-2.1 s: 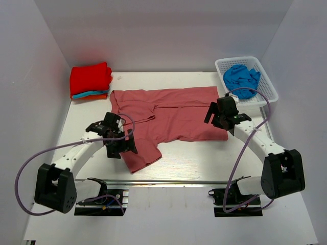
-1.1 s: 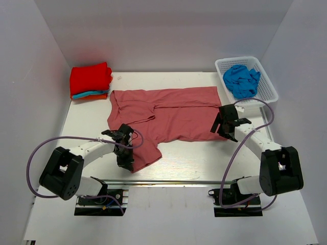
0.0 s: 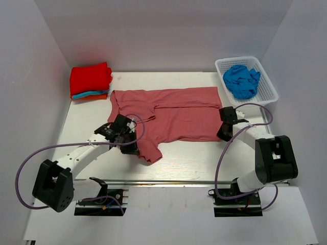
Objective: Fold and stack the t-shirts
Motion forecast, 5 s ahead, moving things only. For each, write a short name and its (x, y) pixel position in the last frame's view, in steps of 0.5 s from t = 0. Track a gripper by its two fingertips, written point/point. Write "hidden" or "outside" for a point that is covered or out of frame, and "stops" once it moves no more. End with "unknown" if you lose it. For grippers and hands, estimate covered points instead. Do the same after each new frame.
dusty pink t-shirt: (163, 118) (164, 115) (165, 111) (165, 108) (165, 106) (166, 106) (166, 106) (166, 106) (166, 105) (169, 107) (168, 114)
robot's left gripper: (139, 154)/(139, 154) (139, 125)/(139, 125) (132, 105)/(132, 105) (128, 90)/(128, 90) (125, 88)/(125, 88) (126, 91)/(128, 91) (116, 90)/(130, 86) (129, 104)/(141, 101) (129, 105)/(141, 102) (138, 87)/(148, 84) (150, 81)/(158, 78)
robot's right gripper: (223, 138)/(223, 138) (221, 130)/(221, 130) (220, 119)/(220, 119) (221, 110)/(221, 110) (220, 107)/(220, 107) (216, 103)/(224, 105) (204, 101)/(215, 102) (191, 107)/(202, 107) (202, 99)/(212, 101) (200, 116)/(211, 118) (166, 156)/(177, 152)

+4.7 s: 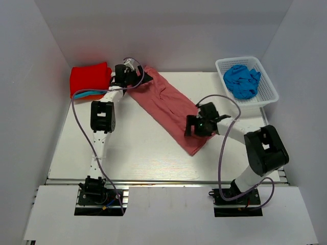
dusty pink t-shirt: (171, 109) (166, 118) (166, 117) (166, 117) (166, 117) (166, 117) (166, 117) (165, 117) (164, 113) (163, 107) (162, 102)
robot's left gripper: (145, 82)/(153, 79) (153, 80)/(161, 77) (156, 77)/(163, 75) (150, 47)/(162, 46) (147, 116)/(160, 115) (145, 160)/(160, 160) (152, 165)/(163, 167) (156, 165)/(156, 165) (156, 162)/(156, 162) (157, 136)/(157, 136) (148, 113)/(148, 113)
robot's right gripper: (184, 136)/(198, 136) (163, 162)/(175, 157) (165, 152)/(178, 146) (168, 145)/(183, 141) (189, 141)/(205, 141) (189, 148)/(204, 147) (190, 154)/(204, 153) (192, 152)/(198, 152) (194, 147)/(194, 147) (188, 125)/(188, 125) (183, 103)/(183, 103)

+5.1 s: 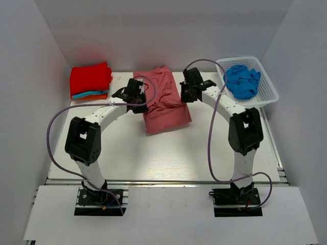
robot's left gripper: (147, 111)/(147, 111) (145, 102)/(145, 102) (144, 101)/(144, 101) (133, 97)/(146, 94) (145, 101)/(157, 99) (145, 99)/(157, 97) (143, 94)/(155, 92) (136, 102)/(150, 102) (142, 124)/(155, 123) (148, 126)/(150, 125) (152, 133)/(152, 133)
robot's right gripper: (183, 101)/(183, 101) (180, 94)/(180, 94) (178, 93)/(178, 93) (171, 88)/(182, 89) (168, 92)/(179, 92) (165, 98)/(174, 98) (167, 99)/(177, 99) (176, 103)/(187, 102) (181, 119)/(192, 119) (183, 118)/(184, 118) (188, 124)/(188, 124)

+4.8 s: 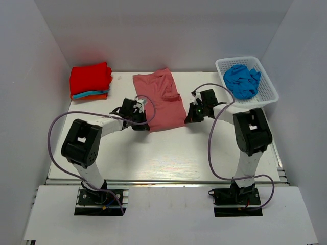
dusty pink t-shirt: (160, 101) (166, 119) (170, 123) (170, 123) (168, 120) (165, 118) (163, 118) (163, 118) (164, 117) (163, 114) (163, 114)
robot's left gripper: (150, 129)/(150, 129) (158, 144)/(158, 144) (157, 139)/(157, 139) (153, 127)/(153, 127) (147, 114)/(147, 114) (142, 110)/(144, 109) (138, 102)/(149, 96) (147, 105)/(158, 100) (145, 113)/(156, 108) (143, 106)/(155, 102) (136, 104)/(150, 102)
robot's right gripper: (185, 122)/(185, 122) (197, 132)/(197, 132) (198, 118)/(198, 118) (190, 104)/(190, 104) (183, 96)/(183, 96) (177, 95)/(178, 95) (171, 91)/(182, 92) (165, 97)/(174, 98) (162, 95)/(169, 100) (168, 91)/(174, 97) (180, 84)/(190, 87)

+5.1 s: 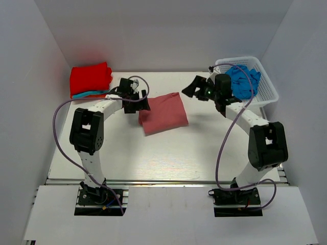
dusty pink t-shirt: (163, 114) (165, 113) (169, 112) (157, 108) (131, 88) (107, 71) (98, 66) (90, 68) (87, 70) (88, 72) (89, 76)
robot's left gripper: (136, 112)/(150, 109) (144, 115)/(154, 113) (155, 112)/(155, 112) (143, 105)/(143, 105) (123, 75)/(123, 75) (104, 61)/(104, 61) (85, 54)/(86, 54) (74, 59)/(74, 59) (61, 62)/(77, 62) (64, 63)/(80, 62) (95, 73)/(95, 73)
robot's right gripper: (183, 91)/(193, 93) (187, 104)/(198, 107) (192, 113)/(205, 116) (201, 112)/(214, 115) (207, 113)/(221, 117) (205, 117)/(219, 121) (202, 116)/(216, 121) (199, 113)/(212, 118) (196, 111)/(209, 116) (195, 111)/(208, 115) (193, 112)/(205, 117)

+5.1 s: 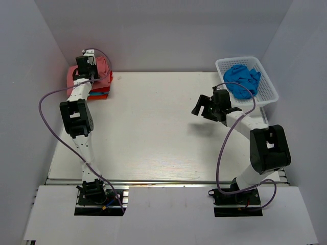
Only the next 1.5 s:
robot's left gripper: (96, 75)/(96, 75) (95, 80)/(105, 80) (88, 64)/(104, 63) (118, 109)/(133, 108)

